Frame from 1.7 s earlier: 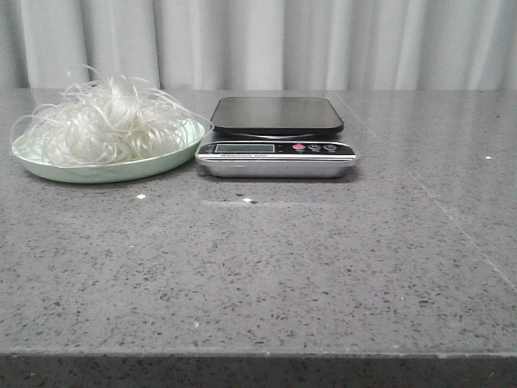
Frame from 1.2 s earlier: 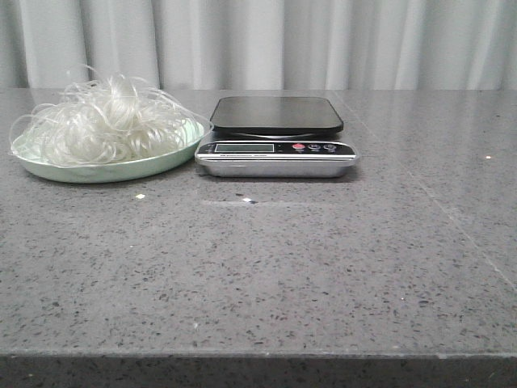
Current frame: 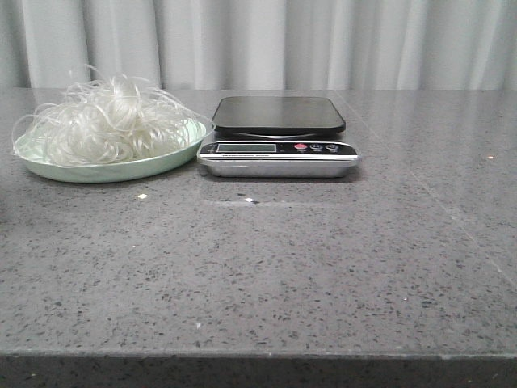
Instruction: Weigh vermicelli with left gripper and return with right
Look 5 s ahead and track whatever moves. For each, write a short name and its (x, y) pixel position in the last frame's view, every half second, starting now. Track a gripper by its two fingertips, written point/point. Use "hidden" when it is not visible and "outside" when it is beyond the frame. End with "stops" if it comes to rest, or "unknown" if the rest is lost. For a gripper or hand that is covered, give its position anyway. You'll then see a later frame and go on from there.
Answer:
white vermicelli bundle: (111, 124) (111, 124) (111, 128) (174, 47) (231, 57) (272, 87) stops
left gripper: outside (68, 62)/(139, 61) (91, 102)/(146, 105) outside outside (244, 49)/(305, 48) outside outside outside outside outside

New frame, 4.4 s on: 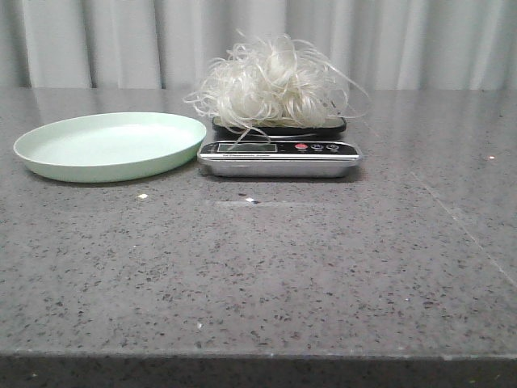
white vermicelli bundle: (272, 87) (272, 87) (272, 87) (237, 74) (203, 60) (167, 47) (120, 95) (130, 121) stops
right gripper: outside outside outside outside outside (166, 13)/(197, 16) (90, 21)/(146, 33) outside outside outside outside

